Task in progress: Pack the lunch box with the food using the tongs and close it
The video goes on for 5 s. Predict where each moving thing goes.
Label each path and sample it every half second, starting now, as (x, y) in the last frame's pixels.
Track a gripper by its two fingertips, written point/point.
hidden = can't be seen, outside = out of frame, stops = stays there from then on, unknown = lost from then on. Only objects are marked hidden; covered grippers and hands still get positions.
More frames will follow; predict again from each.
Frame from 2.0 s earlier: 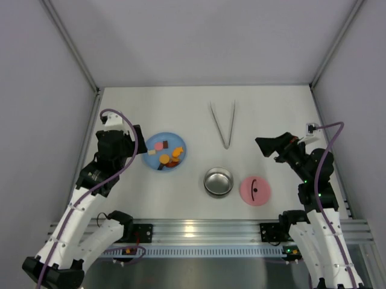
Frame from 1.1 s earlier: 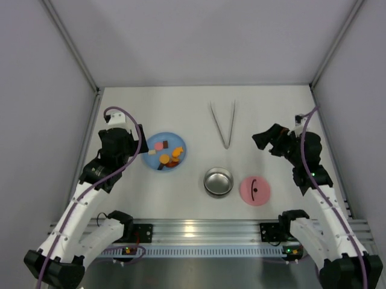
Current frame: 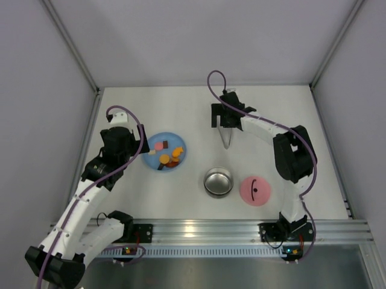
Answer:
metal tongs: (224, 125) (224, 125) (224, 125) (224, 125) (228, 128) (227, 117) (218, 127) (199, 139) (180, 151) (172, 156) (172, 156)
right gripper: (213, 126)/(232, 127) (215, 134)/(233, 133) (215, 134)/(233, 132) (217, 133)/(232, 132) (222, 136)/(233, 135) (223, 129)/(234, 129) (216, 140)/(228, 137) (201, 152)/(210, 147) (183, 163)/(191, 157) (175, 167)/(184, 161) (175, 167)/(183, 162)

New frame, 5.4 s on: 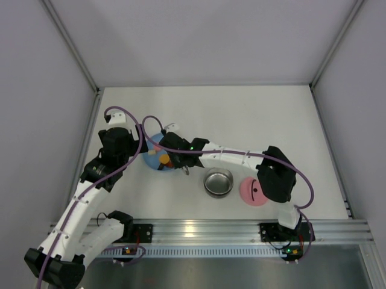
metal tongs: (172, 157) (190, 159) (227, 173) (241, 187) (242, 189) (240, 187) (212, 171) (175, 160) (166, 158) stops
brown square food piece: hidden hidden (218, 158) (221, 169) (222, 173) (217, 177) hidden (216, 177) stops
left gripper: (129, 129)/(139, 124) (130, 129)/(139, 124) (131, 129)/(140, 124) (131, 129)/(141, 124) (131, 129)/(141, 125) (131, 129)/(141, 125) (130, 129)/(140, 125) (125, 125)/(135, 123) (115, 124)/(124, 121) (111, 123)/(120, 121) (110, 123)/(120, 121)
right gripper: (175, 167)/(183, 162) (194, 169)/(200, 164) (229, 181)/(234, 175) (241, 192)/(246, 185) (242, 195)/(246, 188) (240, 193)/(244, 184) (212, 177)/(217, 168) (175, 168)/(181, 159) (166, 167)/(173, 158) stops

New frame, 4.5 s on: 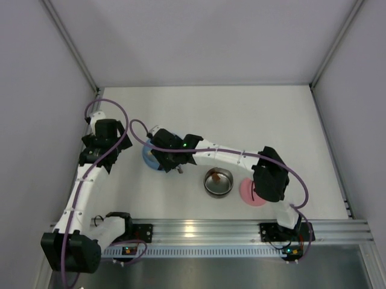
metal tongs: (165, 159) (165, 159) (175, 159) (185, 160) (202, 163) (232, 177) (242, 185) (244, 187) (233, 179) (198, 163) (187, 163)
cream rectangular food piece: (152, 152) (151, 152) (159, 150) (167, 148) (183, 148) (213, 163) (222, 170) (223, 174) (220, 184) stops
right gripper: (166, 168)/(172, 160) (166, 168)/(172, 160) (177, 168)/(182, 160) (187, 168)/(192, 160) (204, 171)/(208, 162) (233, 184)/(237, 176) (242, 191)/(246, 183) (242, 193)/(246, 183) (233, 186)/(238, 177) (197, 173)/(204, 163) (188, 173)/(195, 164)

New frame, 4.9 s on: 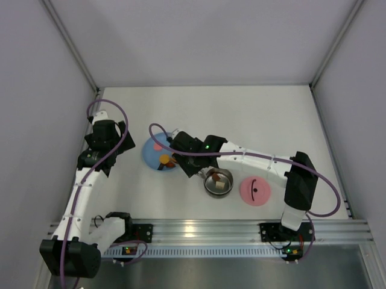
metal tongs: (187, 164) (186, 161) (186, 161) (187, 156) (193, 154) (219, 161) (239, 180) (240, 183) (238, 181) (216, 168) (198, 160)
small orange swirl food piece: (175, 159) (175, 158) hidden hidden hidden (203, 149) (218, 168) (220, 171) (214, 177) (212, 180) (212, 180)
right gripper: (188, 173)/(195, 164) (188, 172)/(194, 163) (189, 171)/(194, 164) (190, 166)/(195, 159) (196, 163)/(201, 157) (221, 169)/(226, 162) (239, 186)/(244, 179) (240, 189)/(244, 182) (238, 188)/(243, 180) (216, 175)/(221, 166) (197, 168)/(204, 159)

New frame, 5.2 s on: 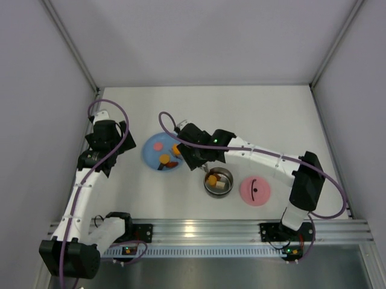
metal tongs: (193, 158) (190, 155) (189, 155) (189, 154) (200, 151) (219, 162) (238, 178) (246, 188) (246, 188) (246, 186) (222, 179)
orange fish-shaped food piece: (176, 149) (176, 149) (176, 148) (176, 146) (182, 138) (198, 147) (214, 163) (222, 174) (223, 175) (228, 183) (228, 183)
left gripper: (113, 123)/(123, 121) (113, 123)/(123, 121) (113, 123)/(123, 121) (113, 123)/(123, 121) (113, 123)/(123, 121) (114, 125)/(123, 123) (114, 128)/(124, 125) (115, 131)/(124, 128) stops
right gripper: (191, 167)/(198, 157) (190, 165)/(197, 155) (190, 164)/(196, 155) (190, 162)/(196, 154) (200, 158)/(206, 151) (219, 169)/(223, 161) (238, 184)/(241, 176) (246, 193)/(250, 185) (245, 194)/(250, 185) (245, 192)/(249, 182) (222, 185)/(227, 175)

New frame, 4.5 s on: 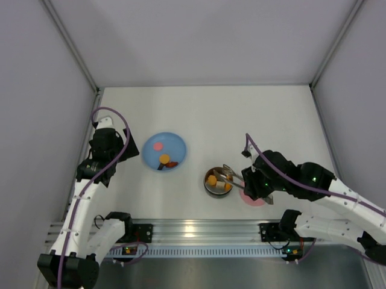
metal tongs: (245, 185) (221, 178) (196, 171) (179, 166) (178, 165) (177, 165) (177, 166) (178, 167) stops
right gripper: (244, 191)/(249, 181) (220, 185)/(225, 175) (197, 178)/(201, 168) (180, 173)/(184, 163) (179, 172)/(183, 163) (178, 173)/(183, 164) (179, 174)/(184, 165) (180, 176)/(185, 167) stops

